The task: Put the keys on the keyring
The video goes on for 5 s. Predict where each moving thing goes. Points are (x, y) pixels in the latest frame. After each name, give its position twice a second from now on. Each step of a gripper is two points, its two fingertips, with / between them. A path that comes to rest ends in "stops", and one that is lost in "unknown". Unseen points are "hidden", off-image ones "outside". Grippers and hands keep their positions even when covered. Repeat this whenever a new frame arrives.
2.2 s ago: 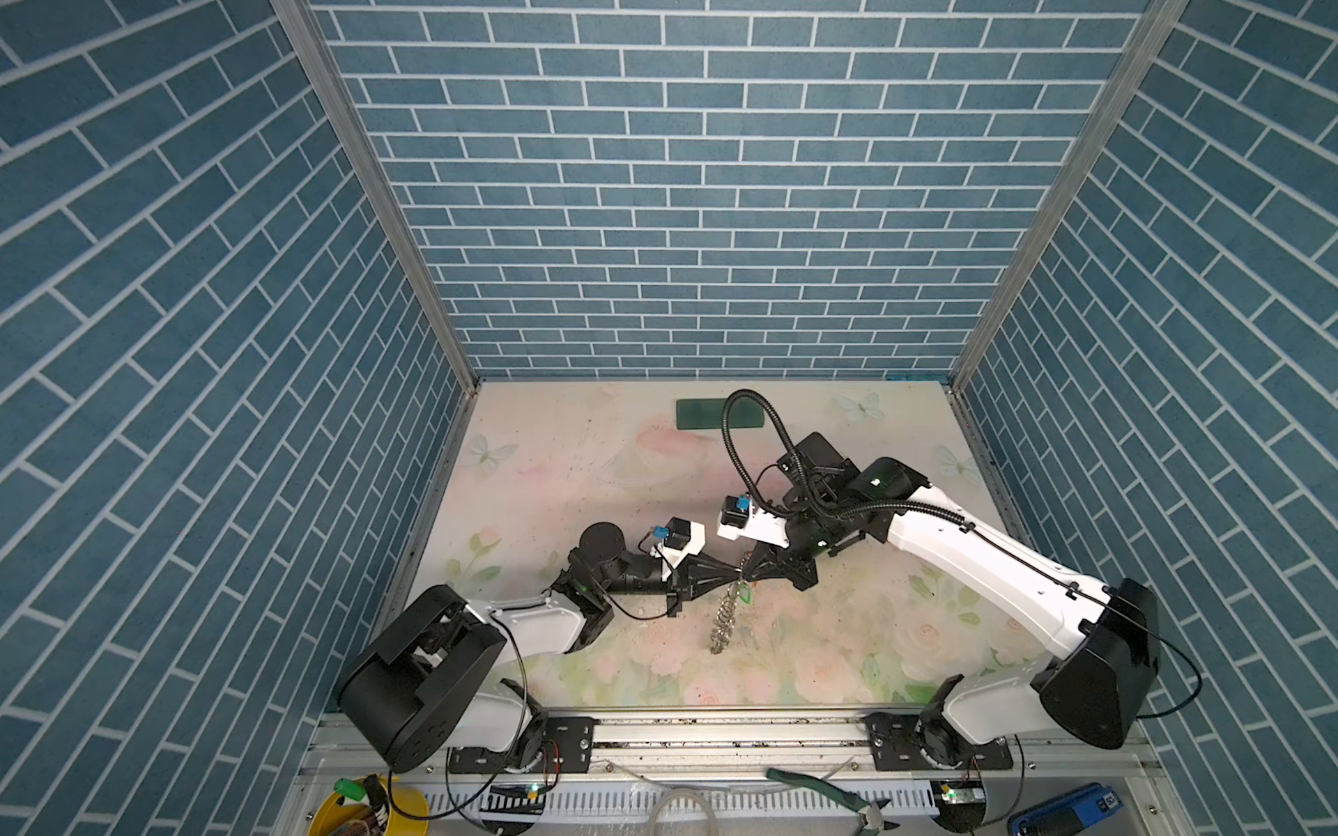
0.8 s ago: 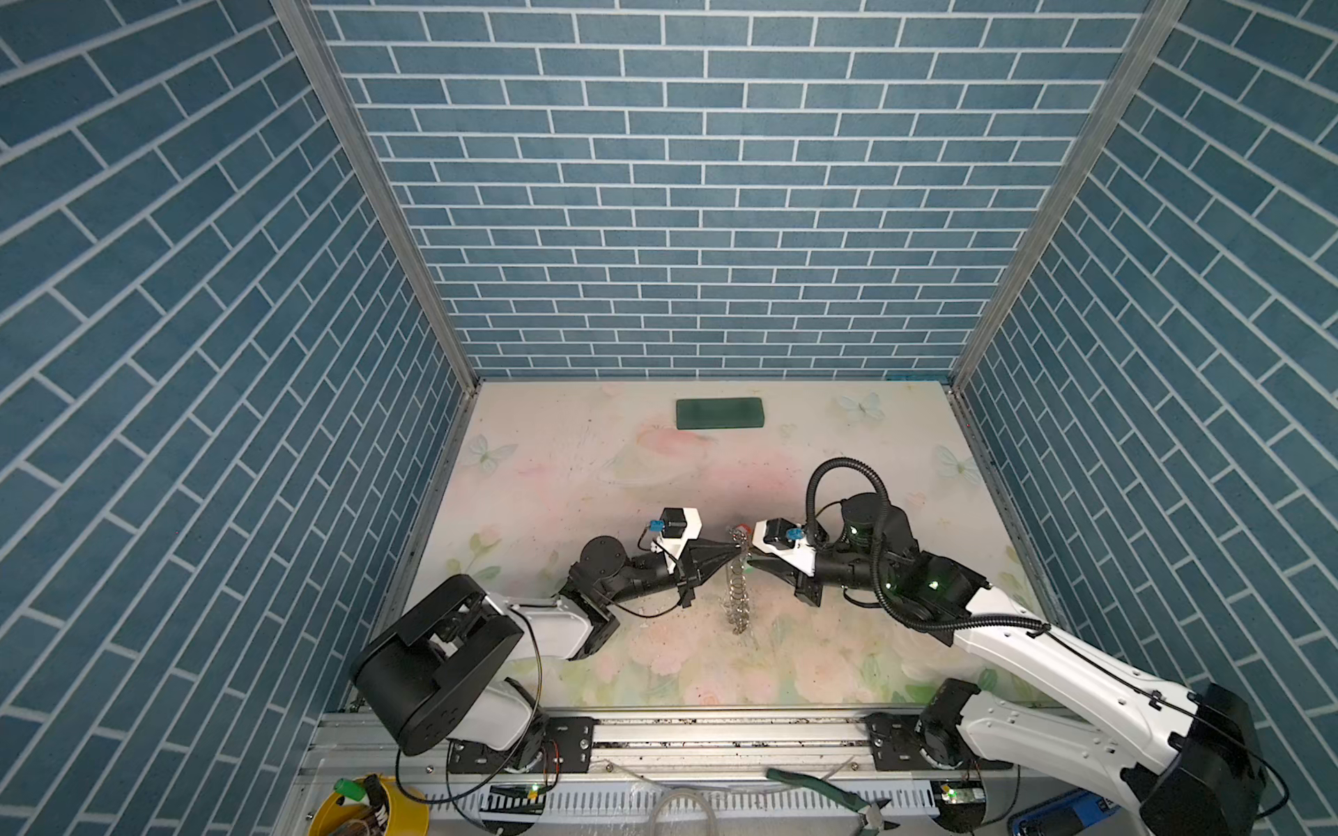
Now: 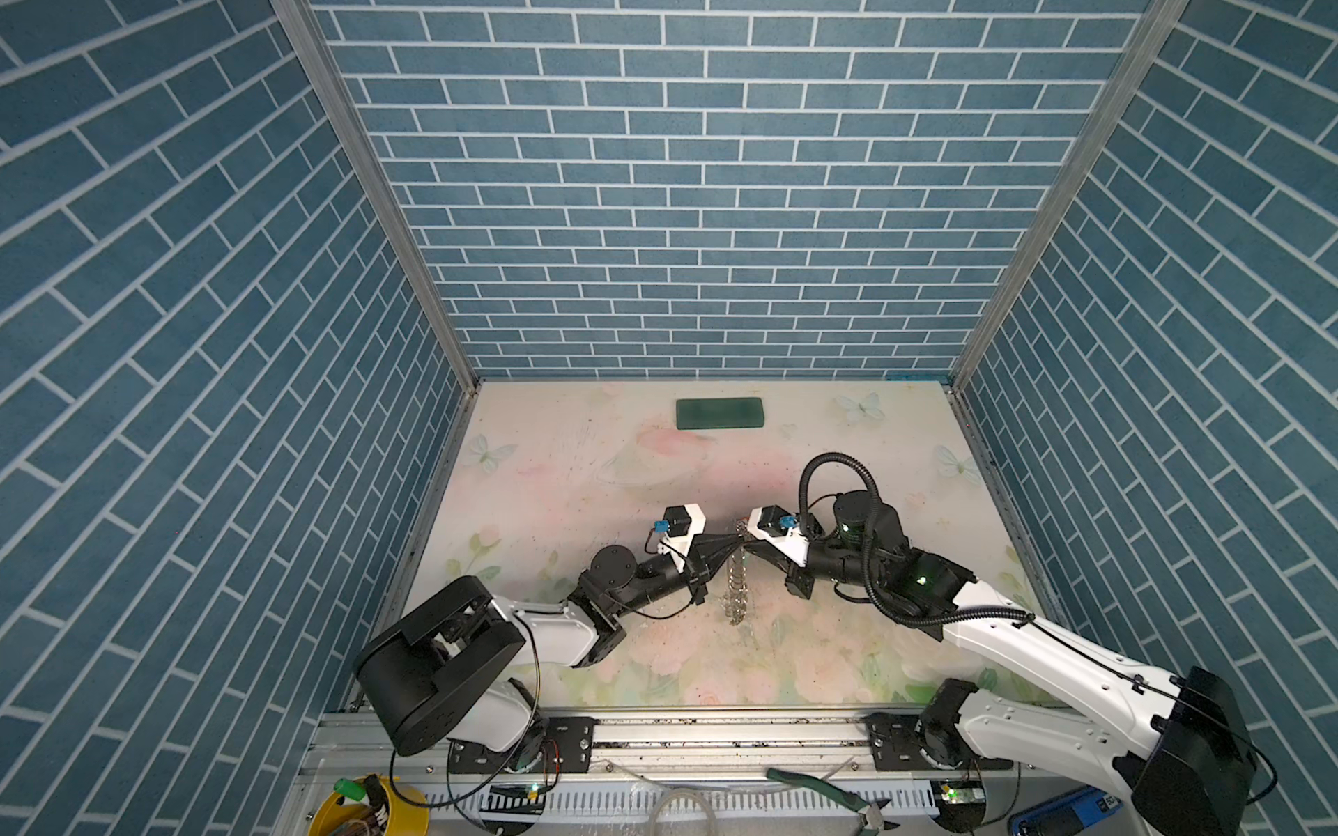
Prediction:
grey metal keyring plate with small rings: (738, 575) (744, 581) (744, 608) (742, 612) (744, 612) (748, 617) (752, 622) (749, 612) (745, 598) stops
key with red tag: (740, 525) (746, 531) (750, 552) (755, 558) (757, 558) (759, 558) (757, 565) (753, 558) (747, 548) (748, 537) (757, 540)
robot's left gripper: (743, 538)/(743, 539) (747, 549)/(748, 550) (753, 573)/(753, 574) (754, 579)/(754, 580) (754, 579)/(754, 580) (748, 574)/(750, 585) (751, 579)/(751, 586) (753, 580)/(753, 582) (748, 566)/(748, 567) stops
robot's right gripper: (745, 548)/(745, 548) (764, 552)/(768, 541) (758, 577)/(759, 571) (757, 580)/(757, 579) (757, 580)/(757, 580) (757, 576)/(757, 576) (760, 583)/(760, 583) (759, 581)/(759, 581) (770, 546)/(773, 537) (764, 568)/(765, 560) (761, 565)/(763, 557)

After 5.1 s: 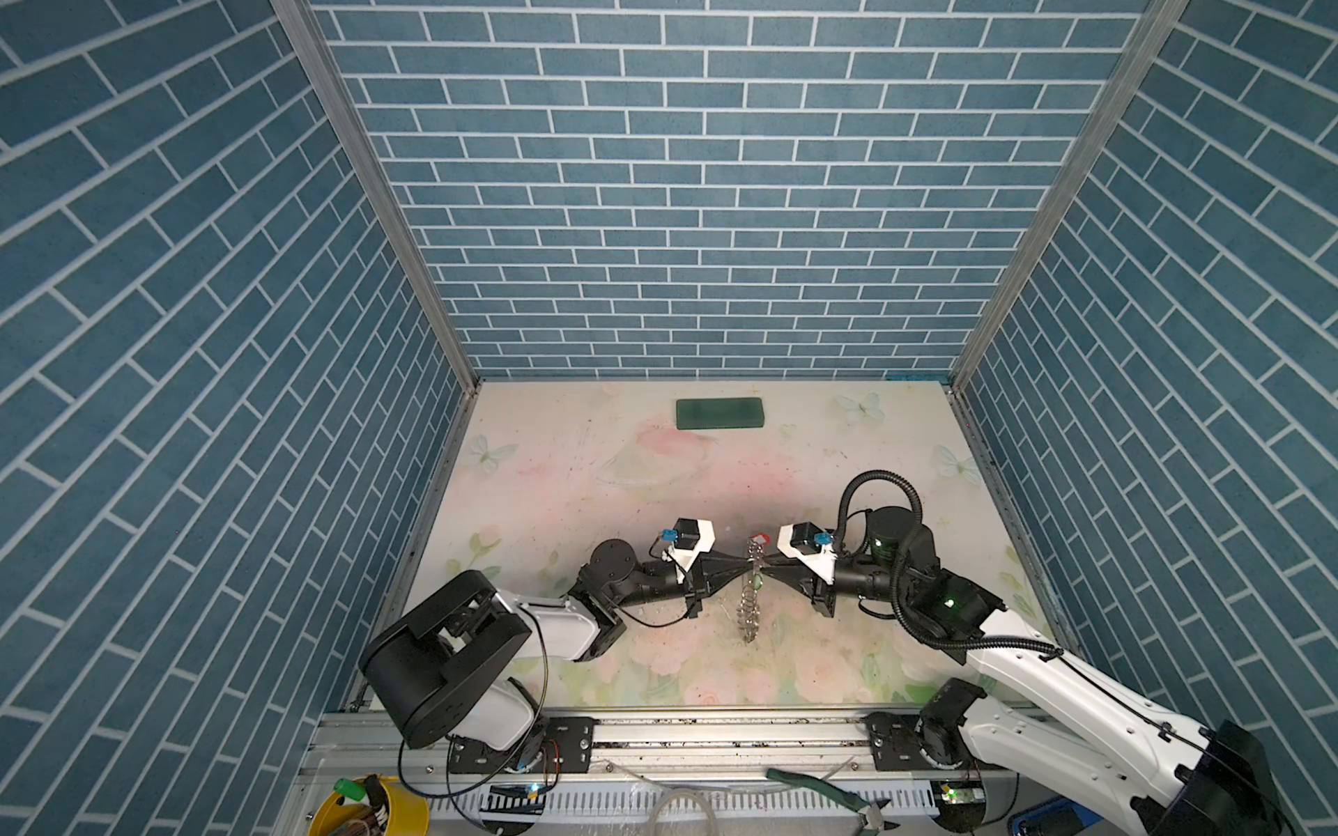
key with red tag: (759, 541) (759, 554) (761, 556) (762, 556) (760, 566) (772, 592) (764, 572) (756, 551) (753, 539) stops
robot's left gripper: (752, 564)/(752, 565) (753, 572)/(753, 573) (753, 575)/(753, 576) (755, 577)/(755, 577) (745, 567)/(746, 575) (749, 583)/(749, 585) (748, 574)/(749, 575) (746, 556)/(746, 557) stops
robot's right gripper: (762, 569)/(764, 561) (765, 574)/(766, 567) (760, 580)/(761, 573) (758, 578)/(758, 578) (751, 578)/(751, 578) (753, 582)/(753, 582) (755, 572)/(757, 563) (760, 574)/(762, 565) (752, 565)/(754, 558) (763, 559)/(770, 547) (776, 557)/(792, 544)

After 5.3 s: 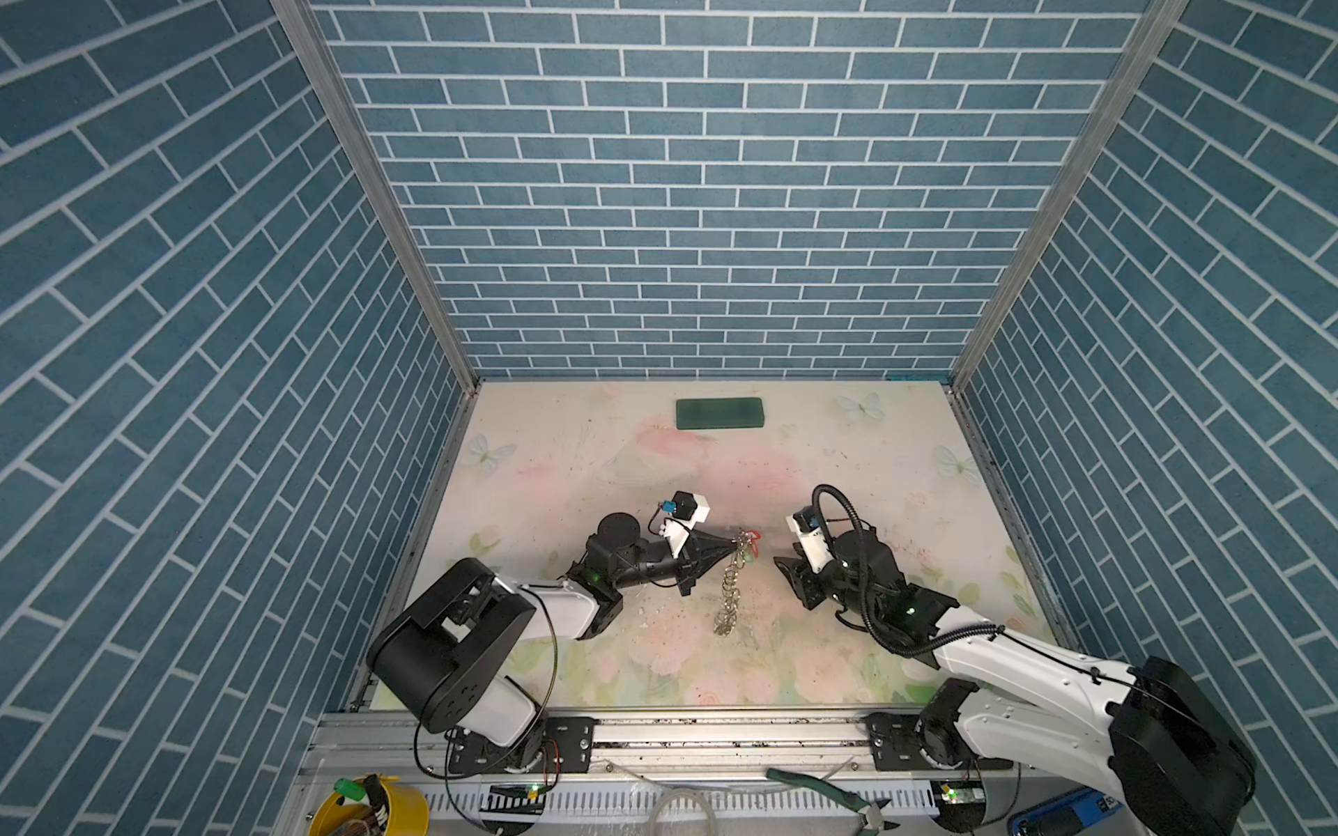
grey metal keyring plate with small rings: (732, 585) (730, 577) (718, 582) (722, 579) (724, 590) (725, 591) (725, 591) (729, 593) (730, 600) (739, 570) (751, 531)
key with green tag: (742, 556) hidden (693, 567) (700, 560) (705, 560) (706, 560) (707, 561) (708, 562) (702, 562) (713, 545) (728, 525)
key with red tag: (753, 539) (677, 581) (674, 583) (677, 583) (684, 581) (687, 582) (691, 583) hidden hidden hidden hidden
key with yellow tag: (750, 552) hidden (693, 580) (698, 576) (699, 579) (700, 579) (700, 579) (692, 561) (688, 554) (701, 536) (718, 513)
robot's left gripper: (735, 545)/(736, 546) (692, 548)/(692, 549) (683, 551)/(683, 552) (687, 558)/(688, 558) (692, 557)/(692, 558) (691, 557)/(691, 558) (691, 563)/(692, 563) (692, 569)/(693, 570) (692, 572)/(696, 576) (681, 544)/(695, 558) (637, 520)/(681, 550)
robot's right gripper: (776, 559)/(793, 548) (759, 559)/(777, 549) (760, 548)/(778, 537) (742, 576)/(760, 569) (753, 581)/(770, 589) (736, 588)/(748, 604) (737, 591)/(742, 603) (750, 589)/(753, 594) (757, 588)/(758, 590) (777, 556)/(777, 556) (810, 495)/(810, 495)

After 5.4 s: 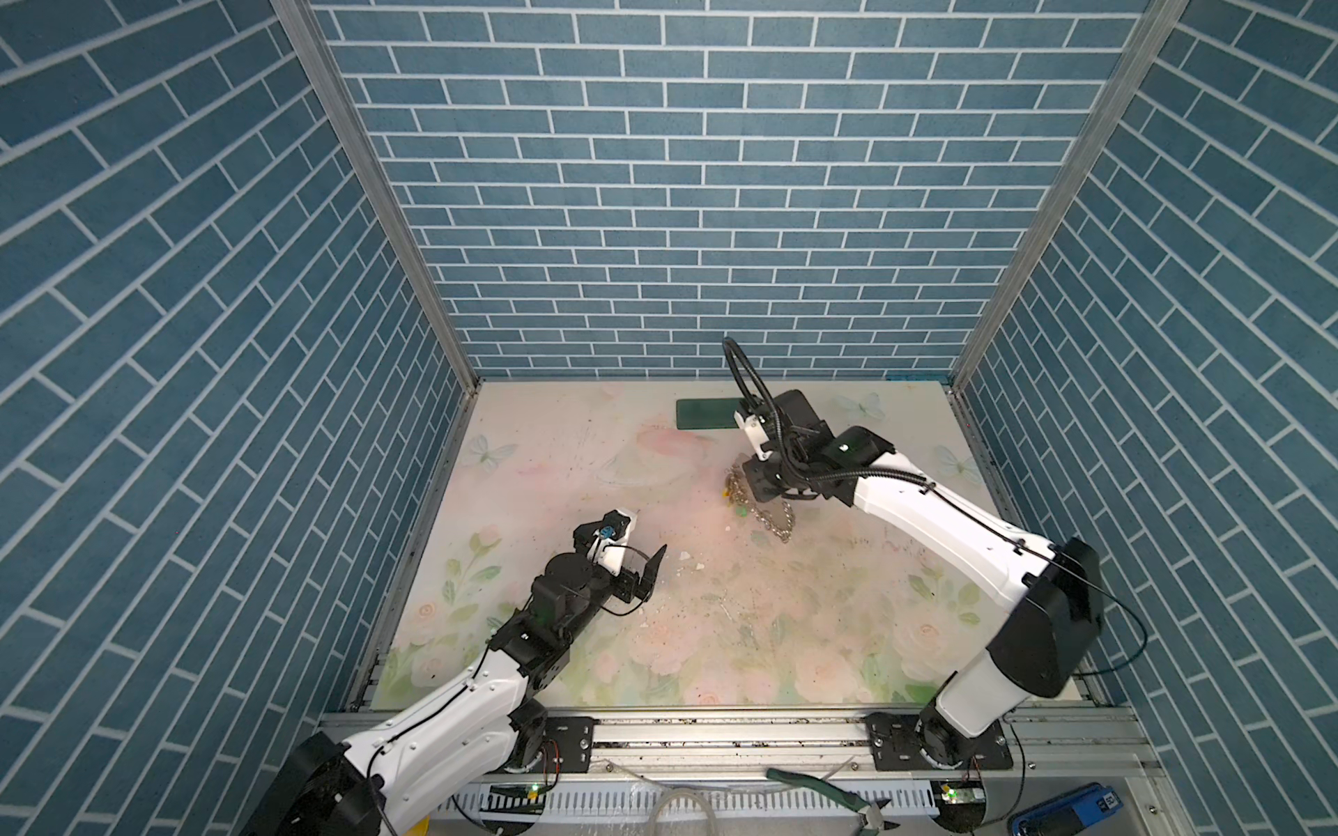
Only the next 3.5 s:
grey metal keyring plate with small rings: (761, 500) (724, 480) (786, 494) (824, 504) stops
key with green tag: (740, 508) (705, 493) (745, 481) (776, 472) stops
key with red tag: (730, 487) (684, 467) (740, 467) (778, 458) stops
key with yellow tag: (732, 495) (686, 475) (752, 464) (797, 447) stops
robot's left gripper: (617, 519)/(665, 547) (604, 521)/(654, 546) (606, 524)/(655, 550) (590, 520)/(642, 539) (546, 496)/(600, 505) (513, 497)/(566, 498) (526, 487)/(577, 489) (528, 487)/(578, 489)
robot's right gripper: (756, 470)/(756, 469) (716, 448)/(716, 448) (828, 471)/(828, 471) (895, 489)/(918, 503) (921, 503)/(954, 513) (908, 496)/(943, 504) (897, 488)/(948, 498) (897, 488)/(948, 498)

